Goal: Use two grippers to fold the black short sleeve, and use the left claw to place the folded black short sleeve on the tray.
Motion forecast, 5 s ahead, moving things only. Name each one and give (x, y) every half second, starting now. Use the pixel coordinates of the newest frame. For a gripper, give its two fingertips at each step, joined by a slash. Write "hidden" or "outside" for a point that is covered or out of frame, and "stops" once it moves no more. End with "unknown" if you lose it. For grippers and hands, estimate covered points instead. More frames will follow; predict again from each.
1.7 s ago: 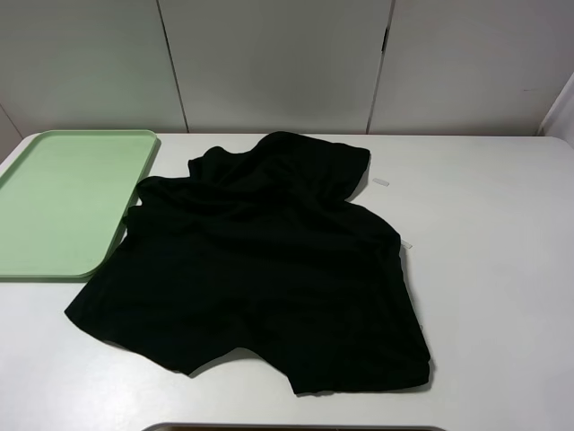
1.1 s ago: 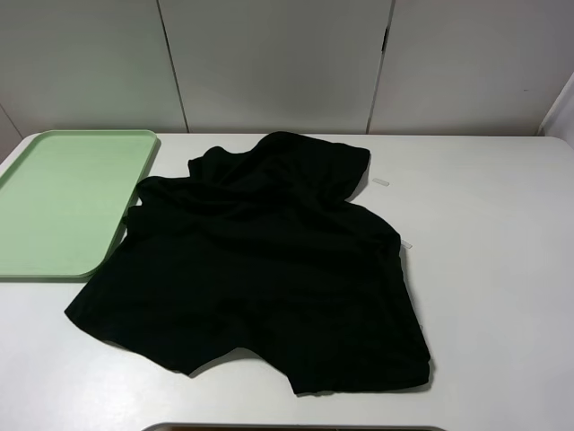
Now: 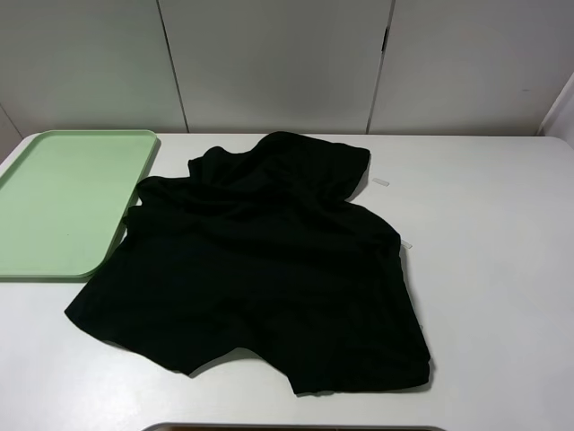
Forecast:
left gripper: outside outside outside (59, 176)/(62, 169) (103, 185)/(107, 179) (126, 185)/(130, 179) (145, 202)/(154, 191) (161, 225)/(177, 208) (157, 226)/(175, 208) (155, 237)/(173, 219) (150, 244)/(168, 226)
right gripper: outside outside outside (531, 207)/(527, 198) (450, 250)/(440, 236) (406, 282)/(390, 264) (405, 300)/(386, 281) (412, 307)/(397, 293) (423, 308)/(416, 300) (430, 312)/(424, 306) (430, 312)/(425, 306)

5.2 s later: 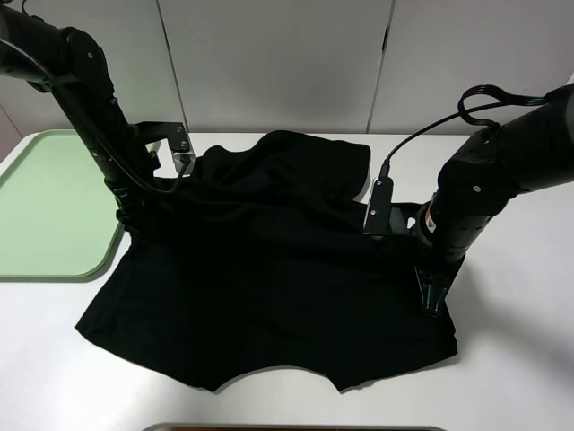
black short-sleeve shirt: (269, 269) (269, 269) (269, 269) (269, 268) (279, 245) (296, 189) (314, 122) (325, 164) (319, 218) (317, 241) (315, 263)
left gripper: (149, 246)/(166, 228) (150, 247)/(167, 230) (150, 254)/(168, 239) (151, 252)/(157, 249) (157, 210)/(162, 206) (168, 141)/(173, 137) outside outside (149, 162)/(156, 160) (152, 181)/(159, 179) (149, 214)/(156, 212)
right gripper: (430, 312)/(425, 306) (430, 312)/(425, 306) (429, 311)/(423, 304) (429, 309)/(424, 303) (435, 269)/(431, 263) (457, 209)/(454, 202) outside outside (466, 146)/(463, 141) (462, 165)/(458, 159) (468, 213)/(464, 207)

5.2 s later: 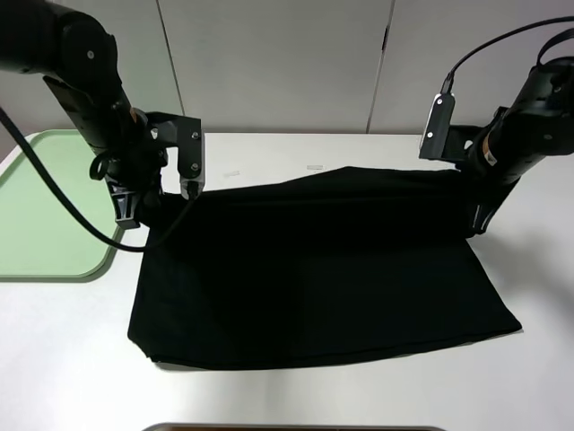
black short-sleeve shirt: (314, 271) (314, 279) (314, 280) (314, 283) (310, 291) stops
left gripper: (147, 225)/(154, 224) (142, 252)/(149, 249) (140, 251)/(147, 249) (138, 257)/(144, 254) (122, 278)/(132, 270) (98, 287)/(132, 248) (117, 201)/(155, 200) (135, 136)/(144, 128) outside outside outside
right gripper: (472, 232)/(468, 226) (477, 253)/(473, 247) (480, 247)/(477, 242) (489, 256)/(486, 250) (492, 269)/(488, 262) (524, 312)/(510, 288) (510, 241)/(478, 221) (520, 169)/(483, 134) outside (569, 38)/(568, 29) (566, 36)/(565, 27)

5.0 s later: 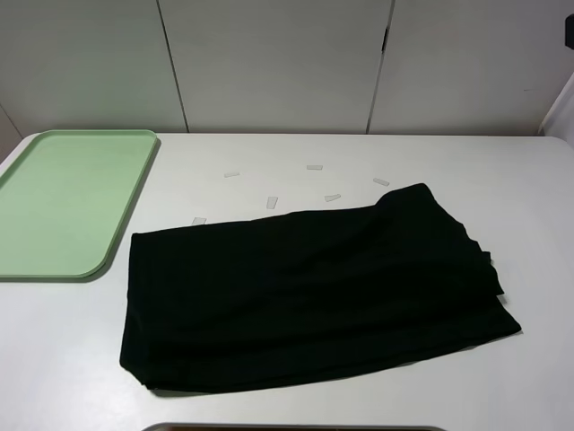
right gripper: (567, 37)/(566, 28) (554, 27)/(556, 18) (524, 101)/(526, 92) (487, 183)/(487, 174) (466, 231)/(454, 221) (437, 221)/(398, 213) (452, 221)/(401, 218) (484, 233)/(445, 229) (480, 249)/(449, 237) (462, 248)/(443, 238) (449, 240)/(443, 236)

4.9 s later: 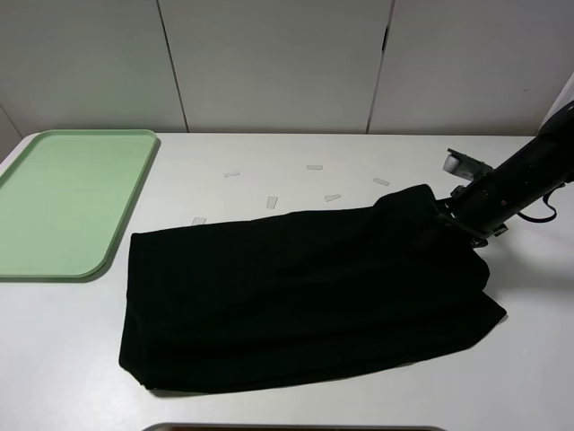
black short-sleeve shirt: (309, 293) (320, 291) (332, 289) (339, 288) (326, 291) (316, 293) (310, 293) (310, 293) (310, 293) (309, 293) (306, 295)
right gripper: (450, 241)/(444, 236) (445, 237)/(439, 232) (440, 233)/(433, 228) (429, 231)/(422, 226) (396, 234)/(388, 230) (369, 249)/(354, 243) (357, 269)/(329, 257) (378, 268)/(352, 253) (418, 240)/(392, 227) (405, 263)/(378, 248) (368, 280)/(342, 267)

